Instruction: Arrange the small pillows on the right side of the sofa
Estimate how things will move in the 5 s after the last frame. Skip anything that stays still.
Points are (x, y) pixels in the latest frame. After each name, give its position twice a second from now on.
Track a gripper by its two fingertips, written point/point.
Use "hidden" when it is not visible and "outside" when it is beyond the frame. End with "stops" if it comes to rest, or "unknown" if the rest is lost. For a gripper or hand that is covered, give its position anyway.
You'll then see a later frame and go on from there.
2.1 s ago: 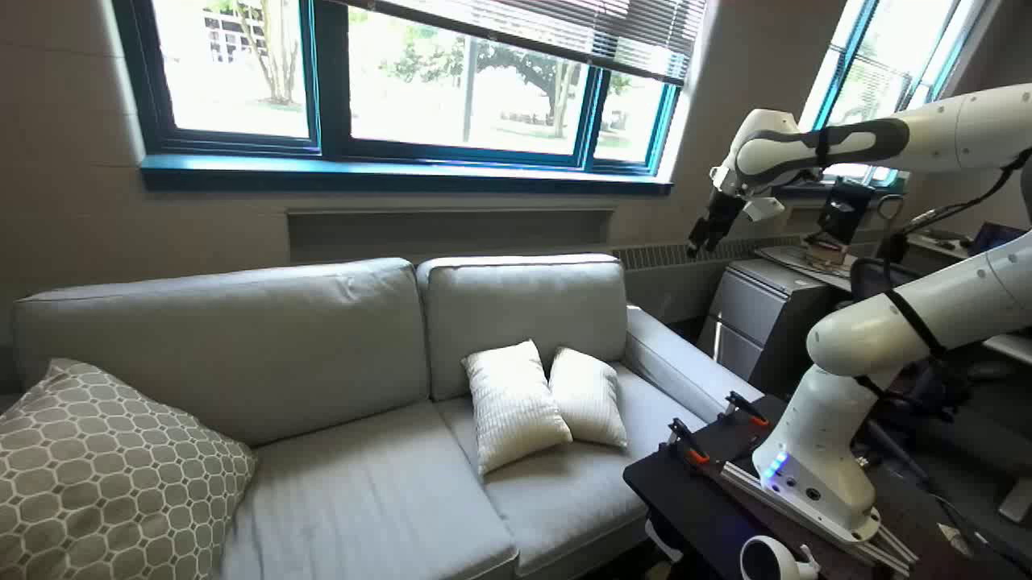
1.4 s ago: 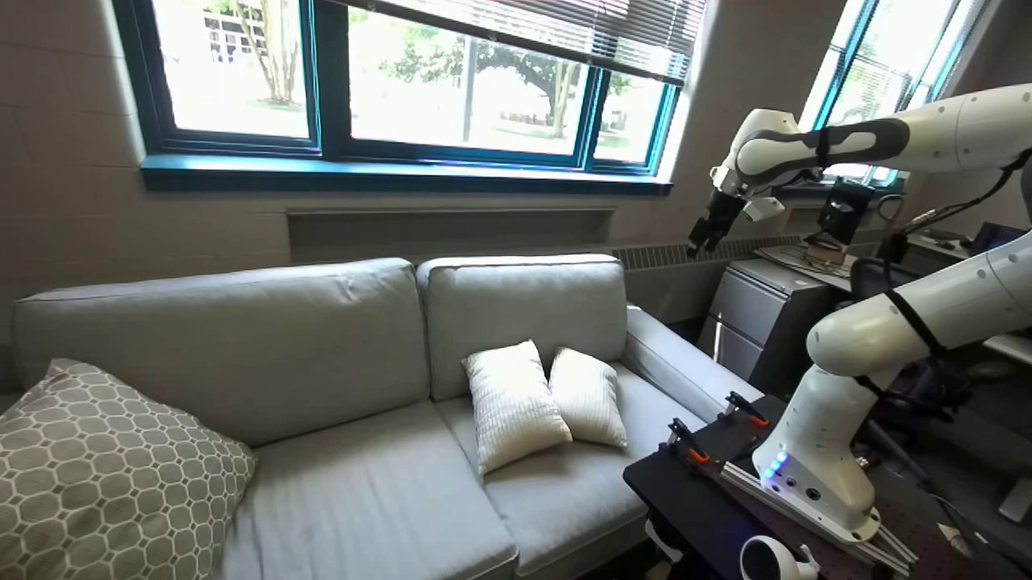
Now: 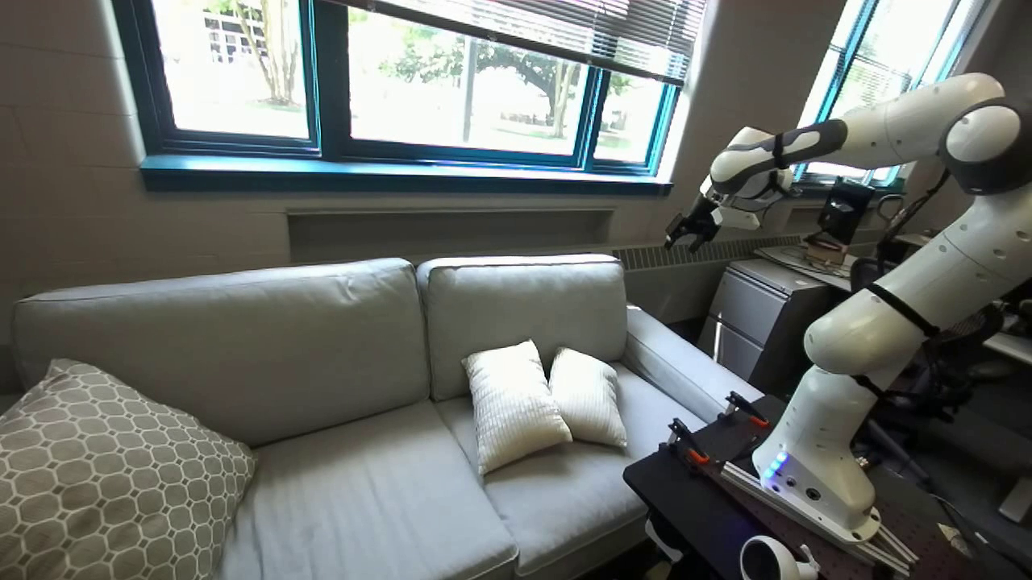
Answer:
gripper: (691, 251)/(668, 249) (657, 256)/(634, 247) (630, 271)/(608, 264) (630, 269)/(607, 262) (624, 282)/(601, 274) (601, 323)/(580, 312) (595, 356)/(573, 344) (594, 358)/(573, 345) (588, 364)/(566, 352) (575, 369)/(551, 360) (578, 370)/(554, 365)

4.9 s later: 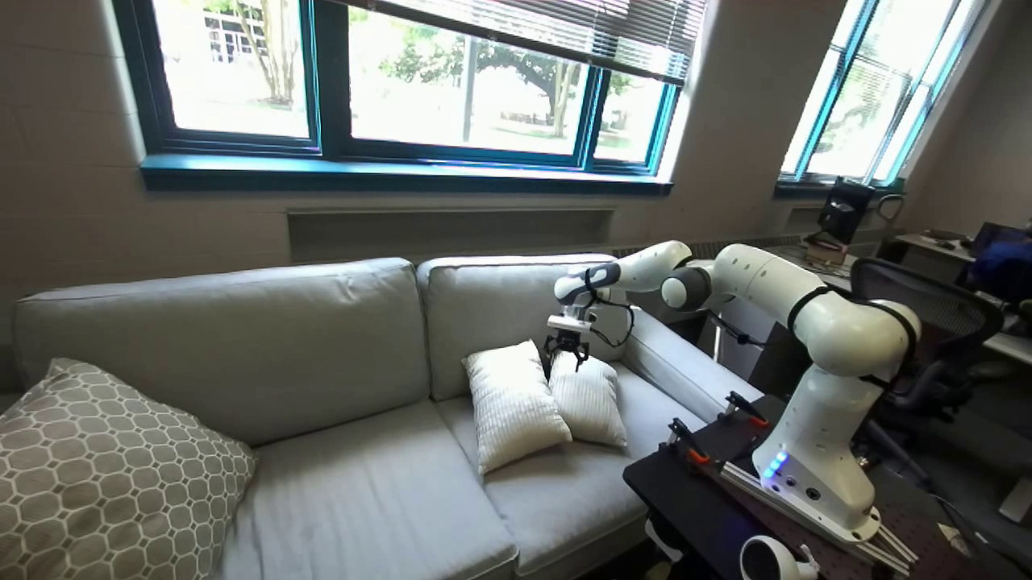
small white ribbed pillow: (585, 398) (585, 399) (585, 399) (585, 401) (585, 404) (584, 407) (584, 404) (585, 394) (589, 387) (598, 375) (622, 367)
gripper: (576, 370)/(551, 365) (589, 370)/(566, 366) (590, 371)/(566, 366) (588, 371)/(565, 366) (586, 383)/(565, 375) (587, 403)/(565, 397) (579, 400)/(570, 397) (573, 385)/(573, 385) (580, 369)/(580, 369) (590, 356)/(590, 356) (615, 335)/(615, 335)

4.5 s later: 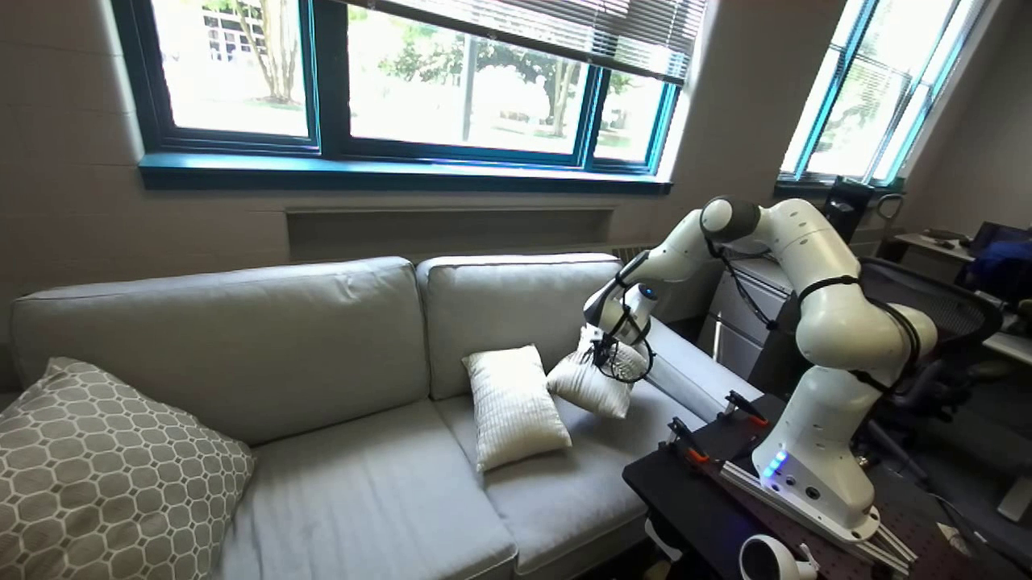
small white ribbed pillow: (598, 374) (624, 366) (648, 360) (654, 363) (661, 366) (666, 366) (670, 363) (675, 361) (683, 361) (692, 361) (696, 362)
gripper: (591, 354)/(591, 354) (617, 335)/(617, 335) (658, 340)/(658, 340) (706, 349)/(706, 348) (683, 346)/(683, 346) (672, 355)/(672, 355) (683, 348)/(683, 348) (685, 334)/(685, 334) (686, 337)/(686, 337) (698, 339)/(698, 339) (699, 333)/(699, 333)

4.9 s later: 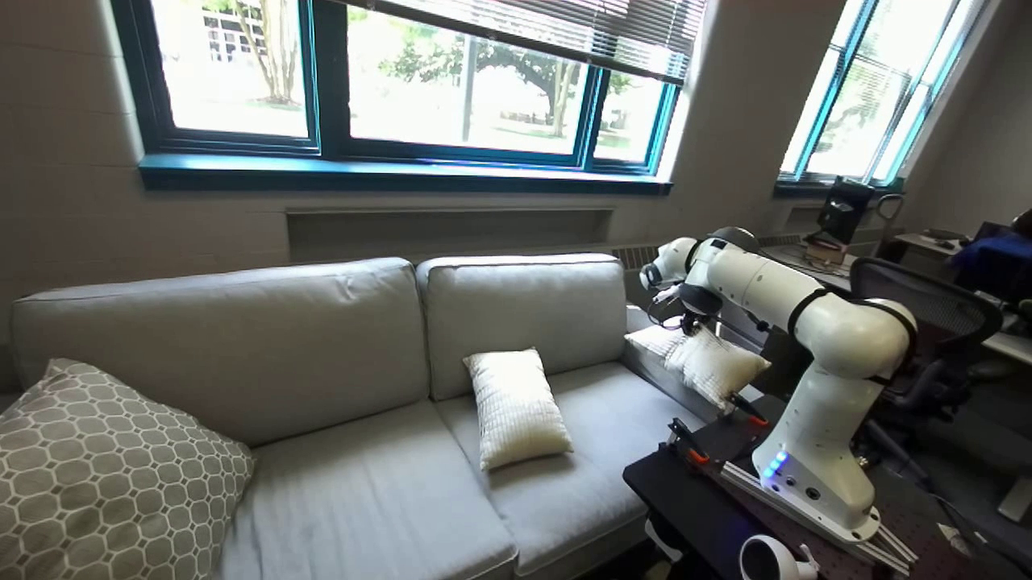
small white ribbed pillow: (698, 361) (689, 364) (681, 366) (674, 378) stops
gripper: (705, 333)/(705, 333) (685, 335)/(685, 335) (687, 339)/(687, 339) (686, 342)/(689, 340) (679, 342)/(691, 336) (630, 347)/(644, 342) (597, 351)/(609, 343) (601, 350)/(612, 342) (591, 349)/(603, 343) (550, 339)/(564, 338) (541, 344)/(557, 346)

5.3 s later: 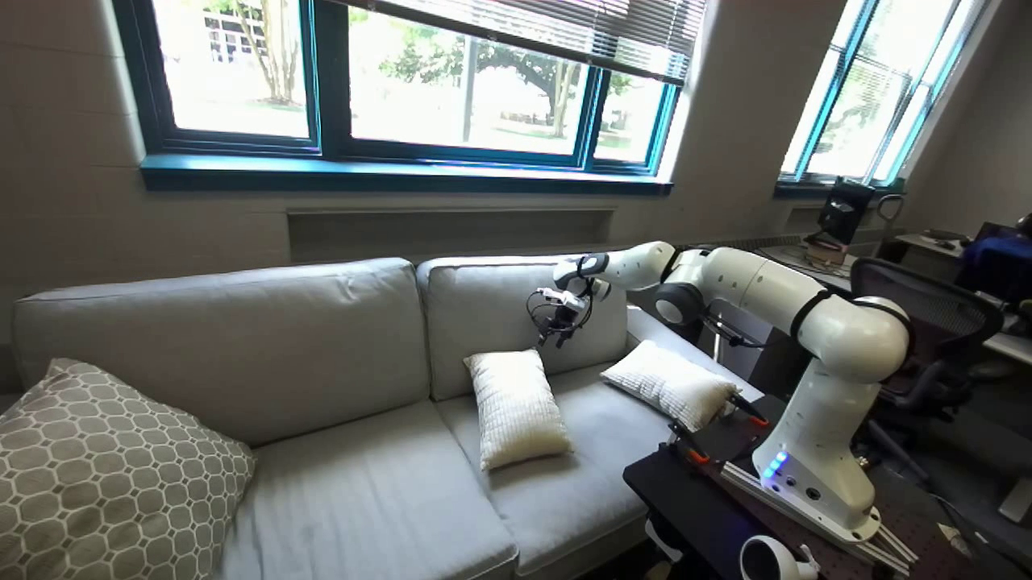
gripper: (541, 344)/(557, 346) (547, 353)/(563, 354) (562, 384)/(579, 384) (555, 389)/(573, 391) (540, 375)/(555, 379) (547, 369)/(554, 378) (548, 364)/(555, 377) (539, 362)/(553, 376) (549, 391)/(567, 405) (558, 414)/(578, 427) (537, 396)/(556, 406)

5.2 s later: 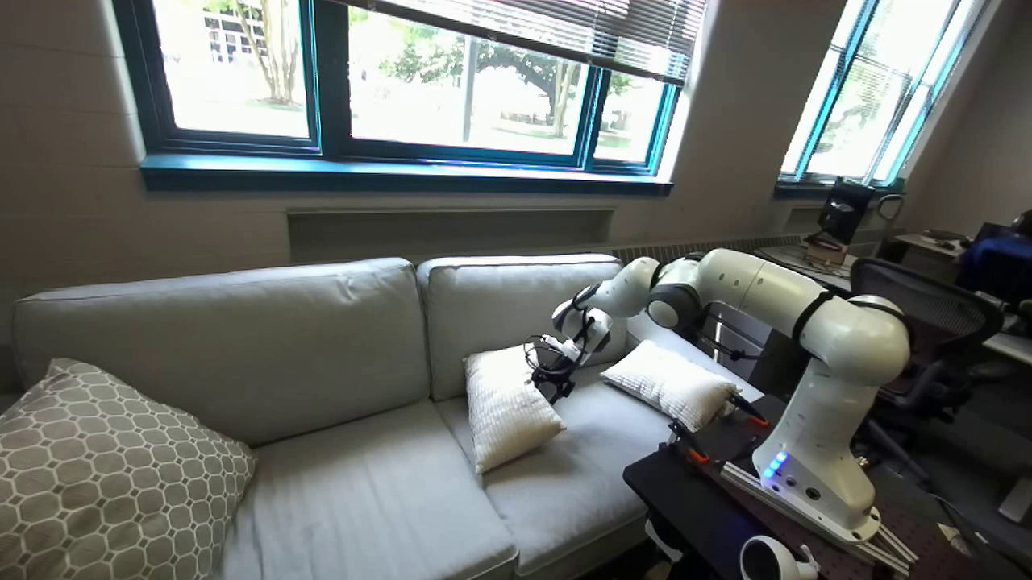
small white ribbed pillow: (510, 406) (516, 405) (522, 405) (527, 404) (527, 404) (527, 404) (528, 406) (529, 408) (530, 409) (530, 409) (543, 408)
gripper: (531, 390)/(550, 401) (525, 379)/(543, 389) (535, 365)/(545, 379) (543, 355)/(550, 372) (544, 353)/(550, 371) (539, 359)/(552, 374) (532, 367)/(547, 380) (541, 383)/(548, 388) (542, 384)/(544, 385) (544, 382)/(545, 382) (558, 383)/(559, 383)

